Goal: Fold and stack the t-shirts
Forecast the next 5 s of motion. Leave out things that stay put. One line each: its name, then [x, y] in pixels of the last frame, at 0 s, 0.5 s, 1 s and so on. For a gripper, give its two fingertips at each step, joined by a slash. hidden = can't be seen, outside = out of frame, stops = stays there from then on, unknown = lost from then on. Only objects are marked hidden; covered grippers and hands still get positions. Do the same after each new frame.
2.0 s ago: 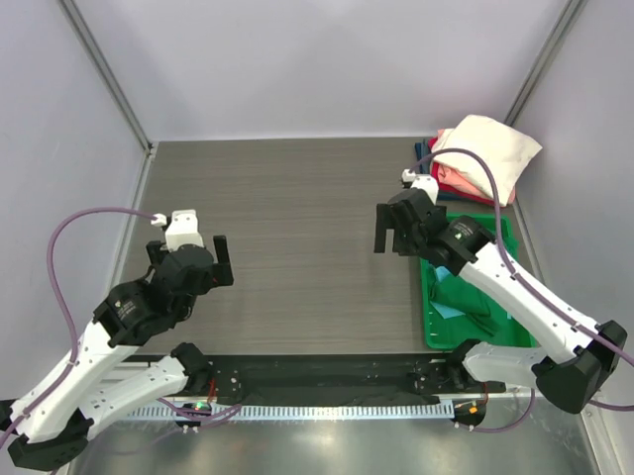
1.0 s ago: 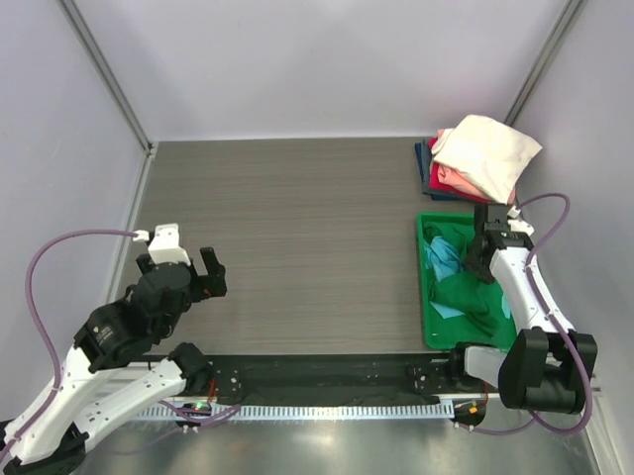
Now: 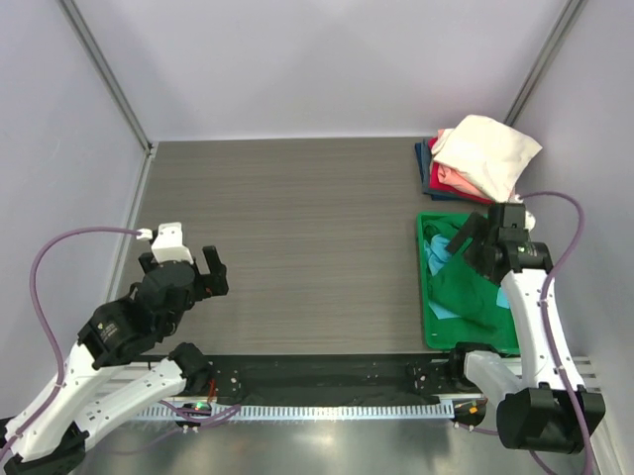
green t-shirt: [470, 280] [470, 280] [471, 283] [430, 213] [352, 245] [315, 279] stops
green plastic bin: [471, 281] [471, 281] [471, 281] [471, 281] [471, 281] [481, 280] [518, 278] stops
light blue t-shirt: [462, 277] [462, 277] [462, 277] [462, 274] [463, 271] [475, 267] [505, 264] stops
robot's left gripper: [184, 269]/[225, 265] [183, 269]/[223, 264] [181, 269]/[221, 263] [179, 269]/[220, 263] [175, 269]/[215, 261] [188, 266]/[229, 260] [224, 281]/[261, 275] [231, 289]/[259, 276] [251, 271]/[251, 271] [244, 273]/[244, 273] [240, 275]/[240, 275]
robot's right gripper: [451, 249]/[481, 271] [426, 270]/[441, 277] [431, 284]/[431, 284] [439, 186]/[439, 186] [354, 175]/[361, 177] [378, 280]/[408, 292] [416, 273]/[439, 296] [382, 272]/[408, 286] [303, 282]/[334, 280] [291, 258]/[315, 254] [310, 262]/[310, 262]

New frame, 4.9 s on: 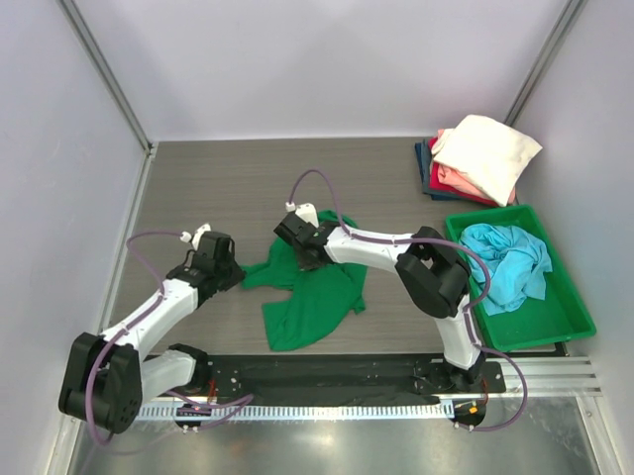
green t-shirt: [313, 280] [292, 254] [253, 240] [255, 229] [320, 265] [344, 278] [343, 277] [315, 263] [308, 259] stops
robot's left gripper: [241, 274]/[241, 274] [197, 223]/[197, 223] [111, 202]/[111, 202] [142, 114]/[144, 113] [201, 219]/[224, 211] [267, 213]/[287, 208] [291, 219]/[309, 215] [207, 203]/[225, 196] [212, 215]/[235, 208] [206, 269]/[230, 262] [209, 267]/[232, 261]
robot's right gripper: [310, 263]/[310, 262] [325, 204]/[325, 204] [394, 189]/[394, 189] [404, 131]/[405, 131] [384, 184]/[416, 195] [363, 213]/[393, 221] [363, 223]/[393, 230] [359, 219]/[388, 226] [328, 254]/[355, 252] [331, 276]/[349, 272] [340, 282]/[345, 280]

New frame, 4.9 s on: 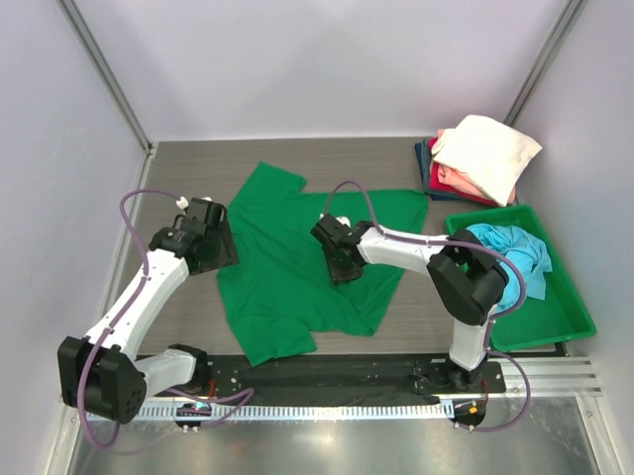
green t-shirt: [308, 259] [308, 259] [308, 259] [306, 251] [299, 233] [295, 229] [300, 229] [302, 230] [302, 230] [305, 228] [313, 233]
robot's left gripper: [209, 267]/[232, 261] [209, 268]/[232, 261] [219, 260]/[241, 253] [246, 222]/[259, 216] [232, 191]/[243, 182] [196, 244]/[214, 229] [214, 307]/[228, 293] [228, 336]/[242, 325] [238, 323]/[238, 323] [226, 294]/[226, 294] [210, 287]/[211, 287]
robot's right gripper: [337, 282]/[346, 280] [345, 276]/[350, 275] [378, 282]/[378, 282] [413, 276]/[413, 276] [410, 260]/[411, 260] [411, 267]/[411, 267] [423, 271]/[424, 271] [424, 271]/[424, 271] [421, 272]/[421, 273] [424, 271]/[424, 271] [428, 282]/[428, 283]

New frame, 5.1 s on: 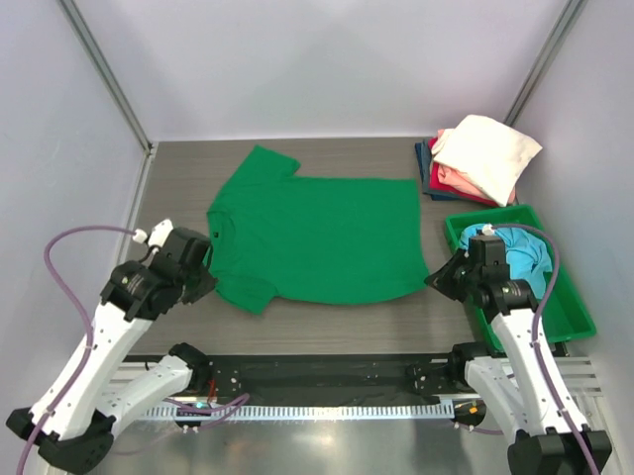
green t-shirt: [314, 234] [312, 220] [312, 218] [312, 218] [312, 218] [312, 218] [312, 218] [305, 193] [302, 185] [301, 249] [301, 254]
robot's left gripper: [211, 284]/[211, 284] [219, 204]/[219, 204] [224, 182]/[236, 180] [191, 222]/[216, 212] [200, 270]/[221, 256] [199, 273]/[217, 257] [201, 264]/[216, 250] [206, 222]/[206, 222] [182, 188]/[183, 187] [182, 281]/[191, 269] [175, 267]/[190, 248]
robot's right gripper: [428, 281]/[428, 282] [423, 242]/[423, 242] [410, 220]/[428, 234] [413, 221]/[439, 241] [404, 256]/[430, 275] [406, 255]/[418, 264] [411, 260]/[413, 261] [409, 230]/[410, 231] [416, 187]/[417, 188] [411, 274]/[415, 279] [409, 255]/[426, 275]

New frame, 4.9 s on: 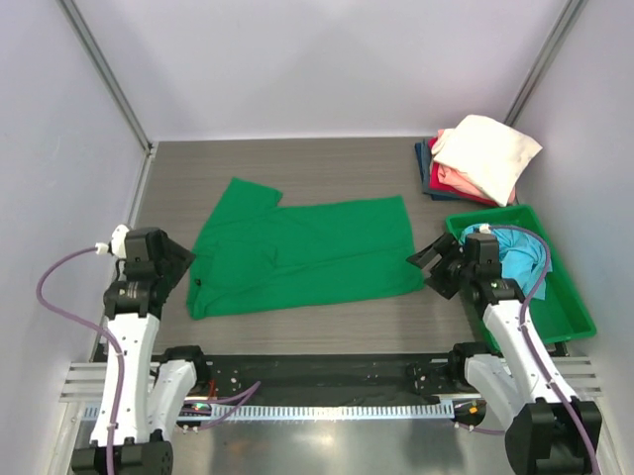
robot's left gripper: [173, 275]/[188, 254] [196, 196]/[210, 184] [229, 177]/[244, 169] [233, 186]/[246, 179] [223, 181]/[237, 174] [233, 178]/[237, 176] [236, 178]/[236, 178] [236, 178]/[236, 178] [236, 178]/[236, 178] [235, 181]/[235, 181] [226, 189]/[226, 189]
robot's right gripper: [409, 259]/[425, 280] [402, 223]/[421, 241] [382, 221]/[402, 235] [382, 221]/[404, 234] [374, 226]/[397, 238] [375, 228]/[398, 240] [381, 199]/[405, 209] [389, 187]/[408, 192] [393, 192]/[402, 195] [396, 195]/[396, 195] [401, 190]/[401, 190]

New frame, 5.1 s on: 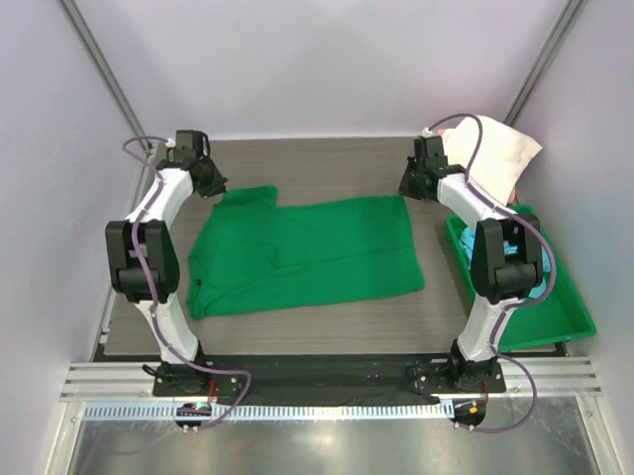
green t-shirt: [301, 254] [302, 261] [302, 273] [302, 273] [302, 272] [294, 282] [294, 275] [294, 274] [294, 274] [296, 251] [296, 244]
robot's left gripper: [223, 190]/[224, 190] [212, 218]/[212, 218] [200, 247]/[201, 247] [192, 275]/[207, 264] [217, 278]/[225, 271] [254, 206]/[260, 202] [266, 146]/[291, 134] [192, 236]/[221, 226] [184, 268]/[212, 260] [180, 267]/[208, 257] [188, 264]/[212, 254]
robot's right gripper: [402, 193]/[402, 193] [408, 210]/[408, 210] [417, 229]/[417, 229] [400, 233]/[430, 245] [367, 250]/[395, 256] [307, 343]/[336, 339] [292, 279]/[327, 273] [274, 215]/[304, 211] [271, 200]/[297, 200] [279, 170]/[304, 171] [288, 144]/[316, 146]

